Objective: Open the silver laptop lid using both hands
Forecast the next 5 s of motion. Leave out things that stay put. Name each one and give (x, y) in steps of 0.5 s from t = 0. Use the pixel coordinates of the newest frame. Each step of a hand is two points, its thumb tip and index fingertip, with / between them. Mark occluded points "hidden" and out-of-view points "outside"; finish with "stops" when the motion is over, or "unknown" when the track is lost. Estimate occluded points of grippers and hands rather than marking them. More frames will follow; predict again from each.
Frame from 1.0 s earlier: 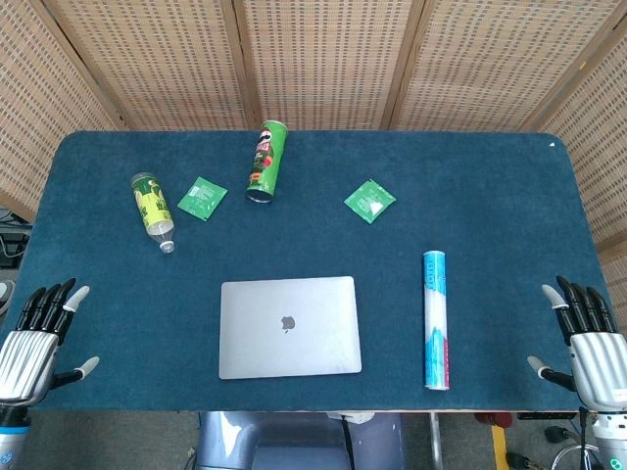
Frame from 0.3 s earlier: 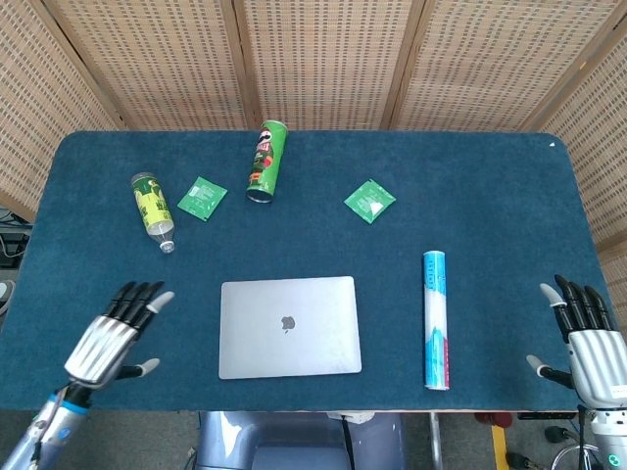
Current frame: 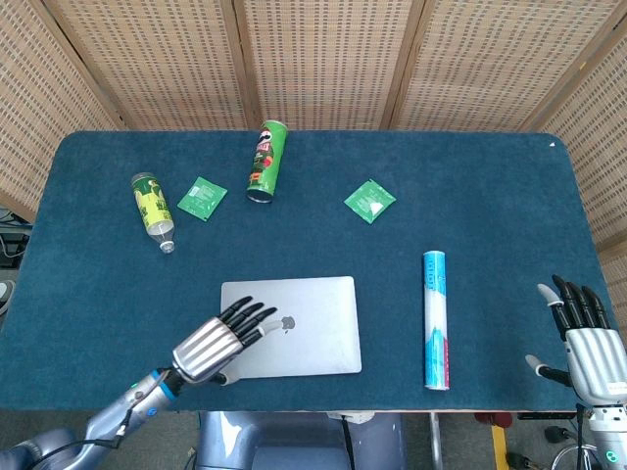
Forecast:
silver laptop: (289, 328) (289, 328) (289, 328) (289, 328) (289, 326) (290, 314) (288, 295) (287, 285) stops
left robot hand: (236, 379)/(281, 324) (278, 382)/(324, 334) (287, 384)/(331, 336) (290, 381)/(333, 334) (292, 378)/(334, 333) (297, 362)/(328, 327) (295, 336)/(318, 304) (292, 316)/(319, 279) (292, 309)/(321, 270) (290, 306)/(318, 266) (289, 303)/(317, 263)
right robot hand: (527, 357)/(539, 286) (527, 357)/(538, 286) (526, 357)/(536, 287) (527, 356)/(537, 287) (527, 356)/(536, 288) (522, 357)/(528, 291) (487, 357)/(480, 307) (430, 355)/(408, 322) (388, 345)/(365, 319) (372, 341)/(351, 317) (366, 338)/(348, 319)

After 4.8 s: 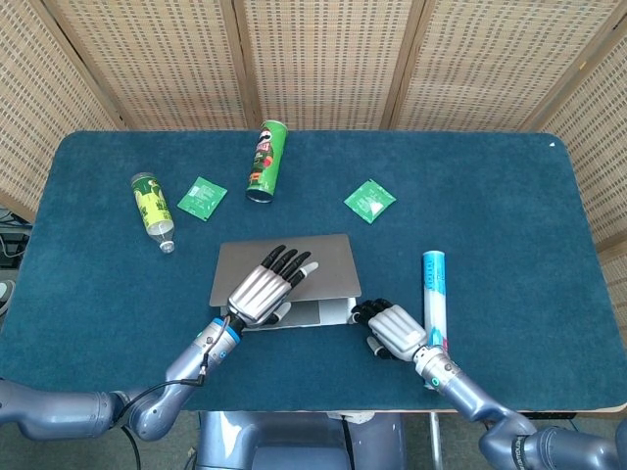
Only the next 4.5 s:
silver laptop: (286, 282) (285, 282) (285, 281) (285, 280) (285, 269) (284, 259) stops
left robot hand: (289, 304)/(317, 264) (288, 301)/(316, 262) (280, 288)/(306, 246) (260, 254)/(281, 210) (240, 218)/(254, 171) (228, 201)/(240, 155) (224, 202)/(237, 155) (189, 214)/(192, 145) (133, 258)/(119, 177) (86, 310)/(59, 237)
right robot hand: (368, 339)/(349, 319) (363, 337)/(346, 319) (361, 337)/(344, 321) (360, 337)/(344, 323) (359, 337)/(343, 323) (359, 338)/(344, 324) (356, 339)/(341, 325) (389, 308)/(374, 290) (453, 302)/(445, 263) (511, 328)/(515, 260)

